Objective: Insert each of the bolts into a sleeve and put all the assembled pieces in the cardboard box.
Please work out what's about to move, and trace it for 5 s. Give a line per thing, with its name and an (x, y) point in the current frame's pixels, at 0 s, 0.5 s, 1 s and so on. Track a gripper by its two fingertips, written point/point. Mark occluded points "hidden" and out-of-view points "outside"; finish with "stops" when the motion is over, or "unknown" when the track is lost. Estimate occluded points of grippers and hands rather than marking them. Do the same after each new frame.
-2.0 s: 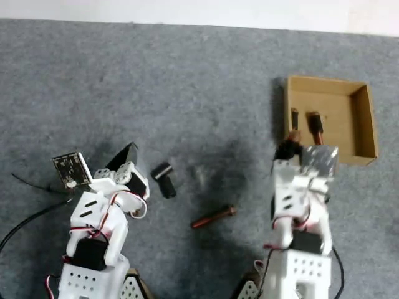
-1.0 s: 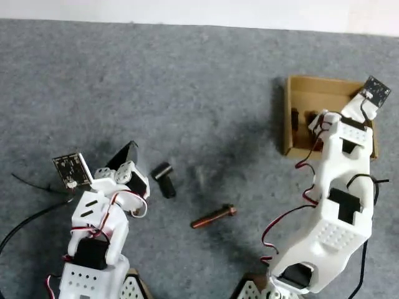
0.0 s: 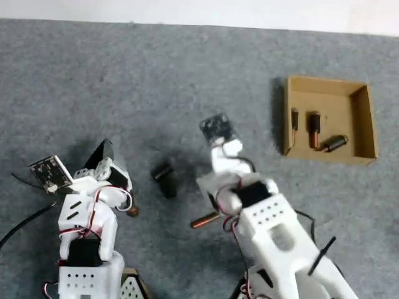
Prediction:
black sleeve: (166, 187) (166, 187) hidden hidden hidden hidden hidden hidden (199, 162) (203, 164) (209, 168)
left gripper: (105, 140)/(110, 142) (104, 140)/(108, 142) (83, 141)/(88, 144) (83, 141)/(88, 144) (83, 141)/(88, 144) (83, 141)/(88, 144) (83, 141)/(88, 144) (87, 141)/(92, 143) (93, 141)/(98, 143) (101, 153)/(108, 154) (112, 174)/(123, 174)
right gripper: (199, 181)/(221, 173) (196, 195)/(217, 181) (163, 205)/(181, 186) (158, 202)/(175, 186) (159, 197)/(175, 185) (160, 192)/(174, 184) (161, 190)/(173, 183) (173, 181)/(185, 175) (189, 170)/(200, 164) (198, 168)/(210, 163) (203, 171)/(215, 167)

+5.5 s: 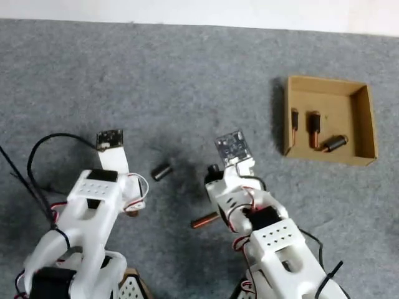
black sleeve: (214, 173) (217, 175) (224, 174) (224, 176) (224, 175) (224, 174) (224, 174) (224, 174) (224, 174) (222, 171) (218, 167)
copper bolt: (130, 195) (130, 195) hidden hidden hidden hidden (122, 182) (122, 181) (122, 180) (131, 175) (147, 165)
left gripper: (122, 194)/(137, 194) (118, 194)/(126, 193) (87, 183)/(94, 186) (89, 186)/(89, 193) (97, 184)/(101, 187) (106, 181)/(114, 181) (111, 181)/(123, 175) (110, 187)/(115, 175) (108, 189)/(109, 179) (115, 178)/(116, 171) (129, 159)/(133, 155)
right gripper: (209, 175)/(221, 171) (211, 177)/(223, 174) (218, 177)/(230, 173) (219, 179)/(231, 175) (219, 178)/(231, 174) (219, 177)/(231, 173) (219, 176)/(231, 173) (219, 176)/(231, 173) (219, 176)/(231, 173) (216, 174)/(228, 169) (212, 169)/(224, 164)

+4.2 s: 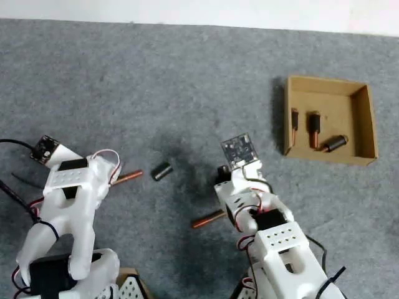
black sleeve: (224, 174) (220, 170) (216, 166) (205, 173) (203, 181) (200, 179) (196, 179) (197, 180) (196, 181) (197, 183) (211, 174)
copper bolt: (122, 180) (137, 171) (153, 162) (165, 157) (177, 163) (173, 163) (167, 159) (173, 164) (181, 172) (193, 181) (210, 174)
left gripper: (107, 189)/(107, 181) (121, 170)/(123, 165) (135, 152)/(139, 149) (146, 140)/(153, 140) (159, 145)/(167, 146) (155, 144)/(163, 145) (148, 143)/(156, 143) (157, 147)/(165, 148) (166, 159)/(175, 161) (175, 170)/(185, 174) (148, 163)/(182, 151)
right gripper: (219, 176)/(231, 173) (214, 172)/(226, 167) (210, 168)/(222, 162) (199, 175)/(210, 166) (194, 182)/(205, 171) (193, 181)/(204, 172) (191, 183)/(201, 173) (191, 183)/(202, 173) (190, 184)/(201, 174) (190, 186)/(201, 175) (204, 176)/(216, 167)

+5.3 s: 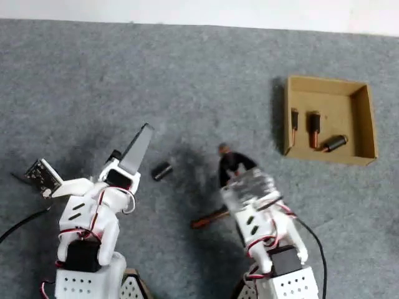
copper bolt in black sleeve: (333, 144) (333, 144) hidden hidden hidden (340, 152) stops
black sleeve: (229, 162) (282, 146) hidden (323, 128) hidden (323, 128) stops
copper bolt: (229, 162) (282, 144) (337, 118) (326, 129) hidden (321, 133) stops
left gripper: (117, 151)/(148, 125) (118, 153)/(150, 126) (118, 154)/(152, 129) (119, 155)/(152, 129) (120, 155)/(154, 131) (116, 155)/(149, 130) (89, 157)/(112, 121) (70, 158)/(88, 119) (65, 159)/(83, 118) stops
right gripper: (223, 162)/(235, 155) (276, 143)/(289, 141) (330, 123)/(342, 126) (322, 124)/(342, 129) (301, 123)/(329, 126) (262, 140)/(287, 132) (196, 183)/(212, 164) (162, 192)/(172, 168) (157, 183)/(164, 165) (157, 180)/(163, 164) (158, 179)/(163, 164)

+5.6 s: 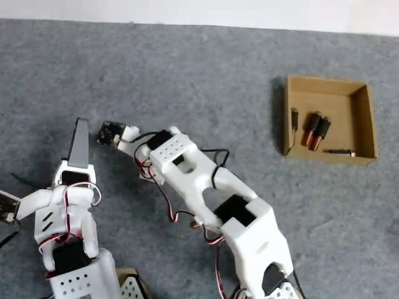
black sleeve: hidden hidden hidden (186, 130) (215, 142) (244, 154) (262, 163) (269, 164) (272, 166) (273, 166) (278, 167)
left gripper: (65, 159)/(82, 118) (65, 159)/(82, 118) (65, 159)/(82, 118) (72, 156)/(95, 118) (84, 163)/(109, 138) (95, 169)/(122, 157) (124, 183)/(146, 186) (176, 198)/(190, 216) (202, 207)/(211, 226) (211, 211)/(216, 222) (202, 199)/(206, 207)
right gripper: (158, 178)/(163, 164) (158, 170)/(166, 159) (176, 136)/(185, 127) (182, 134)/(191, 125) (210, 147)/(221, 140) (238, 160)/(251, 155) (255, 168)/(268, 164) (262, 168)/(276, 166) (265, 169)/(279, 167) (266, 169)/(280, 168) (271, 169)/(285, 168)

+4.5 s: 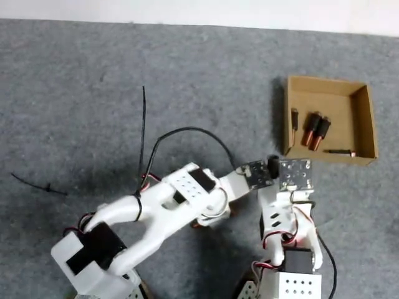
black sleeve: (273, 166) (278, 167) (272, 167) (243, 166) (217, 167) (205, 175) (204, 175) (199, 176) (195, 176) (200, 178) (204, 175)
copper bolt: (214, 217) hidden hidden hidden (182, 148) (183, 149) (184, 151) (180, 150) (176, 151) (193, 169) (202, 174)
left gripper: (211, 211)/(216, 222) (202, 199)/(206, 207) (173, 177)/(179, 182) (175, 157)/(183, 160) (177, 142)/(186, 142) (177, 142)/(185, 141) (178, 143)/(187, 143) (173, 144)/(182, 143) (170, 145)/(178, 143) (186, 165)/(200, 165) (187, 170)/(222, 175)
right gripper: (266, 169)/(280, 168) (271, 169)/(285, 168) (265, 169)/(279, 168) (236, 169)/(249, 164) (210, 170)/(223, 163) (199, 178)/(210, 169) (198, 178)/(209, 169) (194, 180)/(205, 170) (190, 181)/(201, 170) (195, 181)/(206, 170) (198, 177)/(209, 165)

